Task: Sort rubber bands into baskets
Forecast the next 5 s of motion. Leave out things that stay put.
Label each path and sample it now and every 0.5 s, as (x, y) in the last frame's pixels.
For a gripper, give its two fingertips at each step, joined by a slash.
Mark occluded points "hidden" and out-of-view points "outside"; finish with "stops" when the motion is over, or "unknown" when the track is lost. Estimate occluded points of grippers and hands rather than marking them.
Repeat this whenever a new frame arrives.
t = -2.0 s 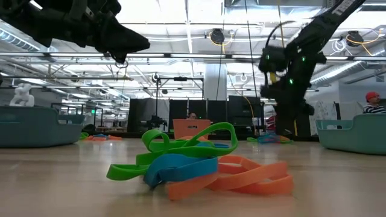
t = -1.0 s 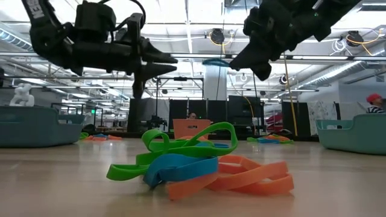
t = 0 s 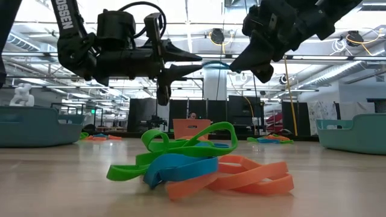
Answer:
blue rubber band: (217, 64) (213, 63) (208, 56) (202, 50) (155, 64) (81, 92) hidden hidden hidden hidden hidden
robot's left gripper: (201, 66)/(201, 58) (201, 66)/(201, 59) (201, 66)/(201, 62) (201, 65)/(200, 65) (165, 63)/(165, 63) (69, 89)/(69, 89) (44, 108)/(44, 108) (42, 118)/(43, 118) (32, 110)/(33, 110) (82, 81)/(84, 81) (141, 68)/(142, 66)
robot's right gripper: (231, 69)/(231, 69) (227, 66)/(227, 66) (227, 67)/(227, 67) (226, 63)/(226, 66) (227, 60)/(225, 68) (229, 63)/(227, 70) (229, 63)/(227, 71) (229, 63)/(227, 71) (228, 65)/(227, 72) (226, 71)/(228, 76) (246, 103)/(252, 105)

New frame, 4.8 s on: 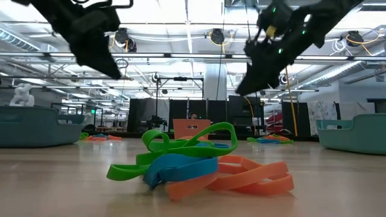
blue rubber band: (268, 140) (268, 140) (262, 135) (253, 125) (244, 115) (248, 117) (257, 128) (249, 110) (236, 86) (223, 62) (217, 61)
blue rubber band: (268, 141) (268, 141) (263, 137) (254, 129) (244, 121) (246, 124) (255, 137) stops
robot's left gripper: (123, 78)/(124, 76) (148, 59)/(149, 56) (148, 61)/(149, 57) (148, 62)/(148, 58) (154, 63)/(155, 60) (163, 79)/(163, 76) (163, 78)/(163, 75) (167, 66)/(167, 63) (175, 61)/(174, 57) (196, 64)/(197, 59) (202, 56)/(200, 49)
robot's right gripper: (237, 94)/(242, 97) (255, 127)/(263, 128) (257, 142)/(265, 142) (258, 136)/(258, 136) (241, 111)/(241, 111) (246, 109)/(246, 109) (259, 119)/(259, 119) (223, 91)/(223, 91) (210, 50)/(210, 50) (216, 43)/(216, 43) (208, 51)/(208, 51)

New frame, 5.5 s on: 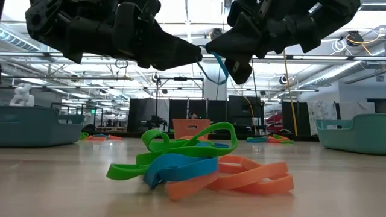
blue rubber band: (213, 65) (212, 65) (206, 72) (161, 96) (91, 115) hidden hidden (73, 121) stops
robot's left gripper: (202, 57)/(199, 51) (202, 53)/(201, 50) (200, 57)/(200, 57) (168, 82)/(168, 82) (97, 100)/(97, 100) (52, 116)/(52, 116) (55, 117)/(56, 117) (52, 115)/(51, 113) (80, 76)/(78, 67) (126, 55)/(115, 41) (160, 110)/(139, 98)
robot's right gripper: (207, 49)/(207, 49) (207, 49)/(207, 49) (204, 54)/(204, 55) (209, 62)/(208, 67) (209, 62)/(208, 67) (209, 62)/(208, 67) (210, 64)/(208, 68) (210, 64)/(208, 68) (210, 64)/(208, 68) (226, 95)/(224, 98) (222, 89)/(221, 93)

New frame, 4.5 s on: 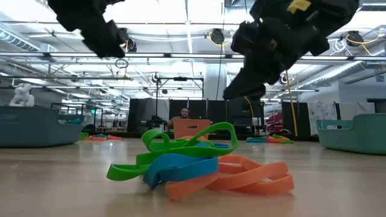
blue rubber band: (184, 154) (184, 154) (184, 154) (184, 154) (176, 146) (159, 102) (132, 71) (89, 87) (46, 103) (60, 113) (67, 118)
green rubber band: (171, 151) (171, 151) (171, 151) (171, 151) (166, 152) (151, 154) (140, 154) stops
robot's left gripper: (126, 55)/(115, 41) (160, 110)/(139, 98) (166, 155)/(145, 151) (161, 172)/(141, 170) (148, 163)/(147, 162) (161, 69)/(161, 69) (112, 80)/(112, 80) (54, 99)/(54, 99) (35, 101)/(35, 101) (52, 104)/(52, 104) (45, 98)/(43, 103)
robot's right gripper: (226, 95)/(224, 98) (222, 89)/(221, 93) (222, 84)/(220, 88) (221, 83)/(219, 87) (221, 83)/(219, 87) (220, 82)/(219, 86) (220, 82)/(219, 86) (219, 81)/(218, 85) (217, 85)/(216, 88) (218, 86)/(218, 89) (231, 91)/(231, 94)

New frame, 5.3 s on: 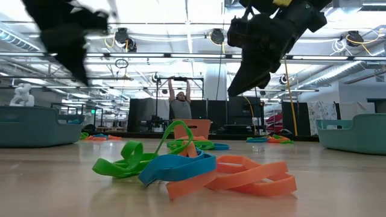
blue rubber band: (216, 146) (216, 146) (217, 146) (218, 146) (219, 140) (217, 107) (204, 84) (205, 81) (199, 82) (188, 80) (142, 99)
robot's left gripper: (99, 87)/(99, 87) (177, 50)/(179, 49) (161, 39)/(161, 32) (163, 39)/(161, 30) (161, 41)/(158, 32) (163, 60)/(163, 50) (189, 77)/(191, 64) (199, 84)/(202, 69) (200, 80)/(200, 79) (199, 75)/(199, 75) (143, 89)/(143, 89)
robot's right gripper: (229, 93)/(229, 95) (221, 114)/(222, 115) (222, 140)/(224, 140) (219, 144)/(221, 144) (229, 146)/(229, 146) (215, 95)/(215, 95) (202, 77)/(202, 77) (204, 79)/(204, 79) (203, 79)/(203, 79) (202, 77)/(205, 80) (204, 79)/(206, 83)

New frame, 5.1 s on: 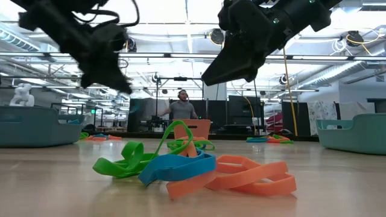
blue rubber band: (131, 104) (78, 116) hidden hidden hidden hidden hidden hidden hidden hidden hidden
robot's left gripper: (129, 93)/(129, 93) (80, 108)/(80, 108) (53, 111)/(53, 111) (51, 112)/(54, 112) (47, 114)/(54, 115) (62, 99)/(70, 100) (138, 58)/(142, 53) (160, 44)/(162, 38) (161, 41)/(161, 33) (161, 48)/(162, 40) (161, 55)/(162, 48)
robot's right gripper: (204, 79)/(206, 83) (206, 82)/(208, 86) (206, 82)/(208, 86) (206, 82)/(208, 86) (206, 82)/(208, 86) (206, 82)/(208, 86) (196, 46)/(196, 57) outside outside outside outside

